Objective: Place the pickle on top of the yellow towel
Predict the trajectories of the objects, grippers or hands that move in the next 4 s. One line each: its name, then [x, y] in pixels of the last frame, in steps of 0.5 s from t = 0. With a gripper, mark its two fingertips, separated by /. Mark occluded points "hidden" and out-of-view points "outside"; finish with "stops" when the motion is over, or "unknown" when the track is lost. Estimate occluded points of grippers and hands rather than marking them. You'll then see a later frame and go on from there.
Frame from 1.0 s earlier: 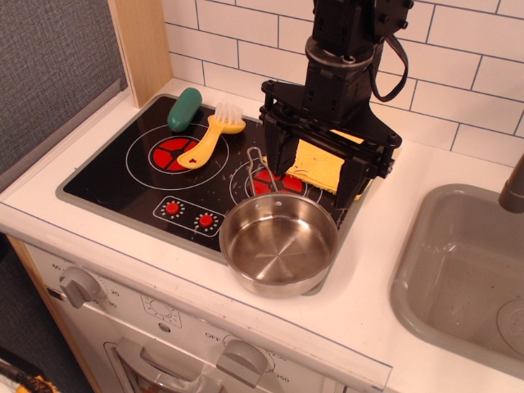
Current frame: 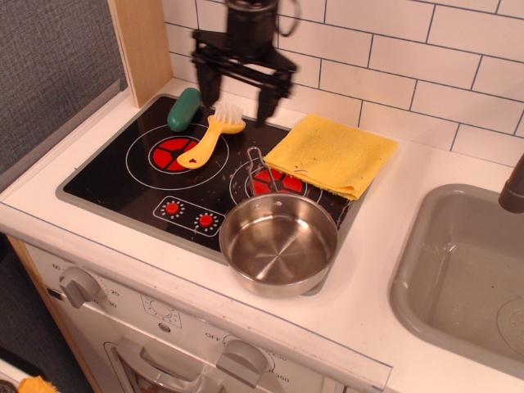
green toy pickle: [185, 109] [185, 109] [185, 109] [185, 109] [183, 109] [170, 87] [256, 55] [331, 114] [334, 121]
black robot gripper: [209, 106]/[261, 124] [175, 100]/[224, 116] [150, 92]/[199, 108] [151, 109]/[198, 125] [156, 124]/[191, 134] [145, 103]/[178, 112] [228, 79]/[262, 88] [300, 135]/[333, 148] [305, 140]/[336, 152]

